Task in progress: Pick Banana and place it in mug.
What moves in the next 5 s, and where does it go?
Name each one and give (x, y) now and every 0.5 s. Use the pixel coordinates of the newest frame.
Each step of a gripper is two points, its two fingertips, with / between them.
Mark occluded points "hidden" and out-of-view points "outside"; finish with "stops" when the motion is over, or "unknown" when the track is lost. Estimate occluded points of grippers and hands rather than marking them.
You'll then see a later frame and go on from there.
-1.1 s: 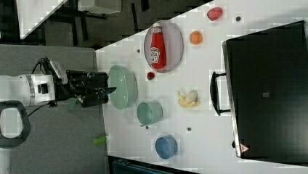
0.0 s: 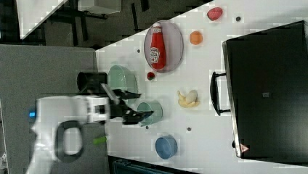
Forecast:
peeled toy banana: (189, 99) (189, 99) (187, 101) (184, 104) (174, 106) (147, 108) (120, 110) (122, 112) (133, 113) (143, 114) (149, 114)
black robot gripper: (154, 112)/(141, 95) (179, 109)/(166, 96) (189, 109)/(179, 99) (189, 109)/(181, 103) (180, 111)/(175, 107) (152, 113)/(147, 109) (125, 115)/(120, 112) (126, 116)/(121, 113) (136, 117)/(131, 113) (140, 118)/(132, 108) (133, 117)/(122, 102)

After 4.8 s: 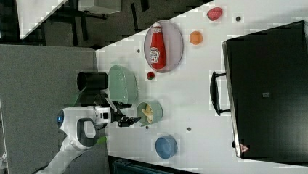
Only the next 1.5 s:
black robot gripper: (141, 118)/(132, 105) (121, 115)/(108, 97) (113, 117)/(97, 96) (117, 123)/(103, 100)

